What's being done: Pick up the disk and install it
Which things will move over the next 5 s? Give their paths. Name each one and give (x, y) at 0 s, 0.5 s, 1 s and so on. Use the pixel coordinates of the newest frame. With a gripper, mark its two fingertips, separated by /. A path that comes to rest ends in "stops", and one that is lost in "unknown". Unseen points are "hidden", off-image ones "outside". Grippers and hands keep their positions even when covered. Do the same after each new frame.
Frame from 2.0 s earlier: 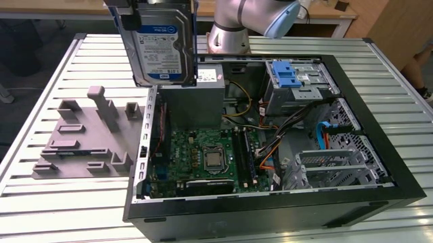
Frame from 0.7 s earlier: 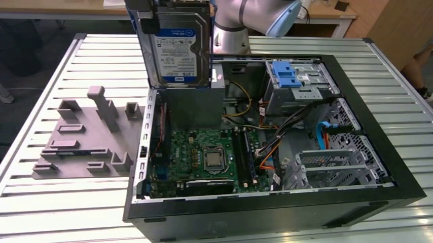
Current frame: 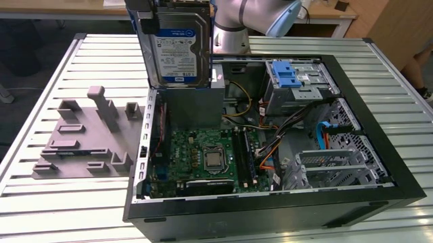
hard disk in blue caddy: (177, 45) (178, 45) (182, 45) (192, 45) (202, 46) (210, 47) (214, 49) (218, 51) (229, 51) (238, 51) (242, 52)
gripper: (157, 24)/(154, 33) (157, 24)/(154, 33) (162, 24)/(159, 33) (172, 24)/(171, 34) (183, 24)/(182, 34) (192, 25)/(191, 34) (193, 27)/(192, 37) (197, 29)/(197, 39) (210, 30)/(210, 40) (220, 30)/(221, 40) (224, 30)/(224, 40)

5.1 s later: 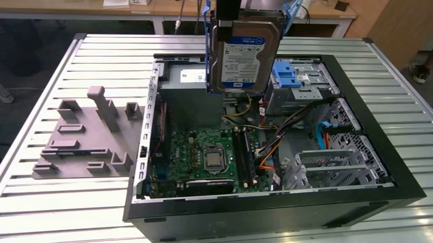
hard disk in blue caddy: (242, 52) (245, 54) (247, 55) (250, 55) (253, 56) (254, 56) (255, 59) (256, 64) (259, 71) (265, 75) (270, 78)
gripper: (224, 31)/(225, 40) (225, 33)/(226, 43) (232, 33)/(233, 43) (235, 34)/(236, 44) (236, 34)/(237, 44) (236, 34)/(237, 44) (236, 35)/(237, 46) (237, 41)/(239, 51) (239, 48)/(241, 60) (244, 51)/(246, 63) (250, 54)/(252, 66)

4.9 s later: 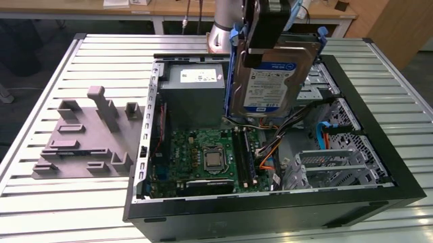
hard disk in blue caddy: (270, 77) (272, 84) (273, 91) (275, 98) (277, 103) (283, 105) (290, 106) (297, 111) (304, 116) (311, 121) (319, 124)
gripper: (250, 53)/(252, 65) (252, 61)/(254, 74) (252, 66)/(255, 79) (254, 75)/(257, 89) (255, 80)/(258, 95) (256, 80)/(259, 95) (268, 81)/(272, 95) (272, 89)/(276, 105) (280, 94)/(284, 110) (291, 97)/(296, 113) (295, 101)/(301, 118)

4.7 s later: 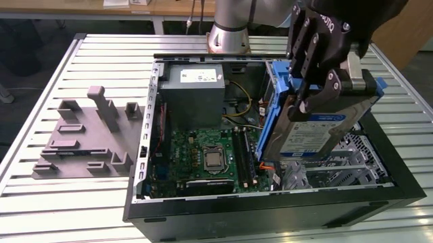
hard disk in blue caddy: (314, 123) (323, 124) (332, 126) (339, 126) (344, 126) (350, 126) (355, 127) (359, 128) stops
gripper: (292, 100)/(298, 116) (299, 102)/(305, 118) (312, 103)/(318, 119) (322, 103)/(329, 120) (323, 103)/(330, 120) (331, 104)/(339, 120) (337, 105)/(345, 122) (343, 106)/(351, 122) (346, 107)/(355, 123) stops

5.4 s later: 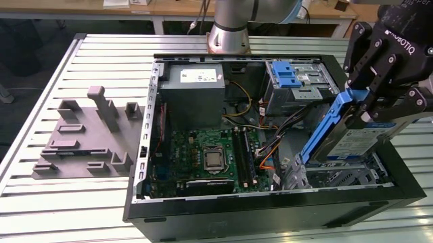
hard disk in blue caddy: (361, 130) (360, 131) (359, 132) (358, 132) (357, 134) (355, 135) (354, 136) (353, 138) (351, 139) (349, 141) (348, 142)
gripper: (345, 108)/(354, 124) (345, 109)/(353, 125) (344, 110)/(352, 126) (343, 111)/(352, 127) (342, 113)/(350, 128) (341, 114)/(349, 130) (340, 116)/(348, 132) (339, 118)/(346, 133) (338, 119)/(345, 135) (337, 120)/(344, 136) (336, 122)/(343, 138)

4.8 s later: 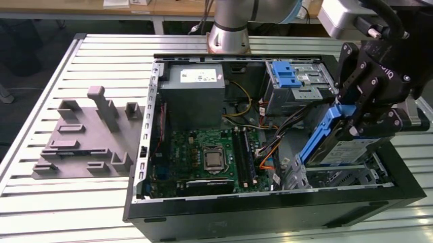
hard disk in blue caddy: (348, 141) (347, 143) (346, 144) (345, 146) (344, 146) (342, 148) (341, 149) (339, 151) (338, 153) stops
gripper: (336, 121)/(344, 137) (335, 123)/(342, 139) (334, 125)/(341, 140) (333, 126)/(340, 141) (333, 127)/(340, 142) (332, 128)/(339, 143) (331, 130)/(337, 145) (329, 131)/(336, 146) (328, 133)/(335, 148) stops

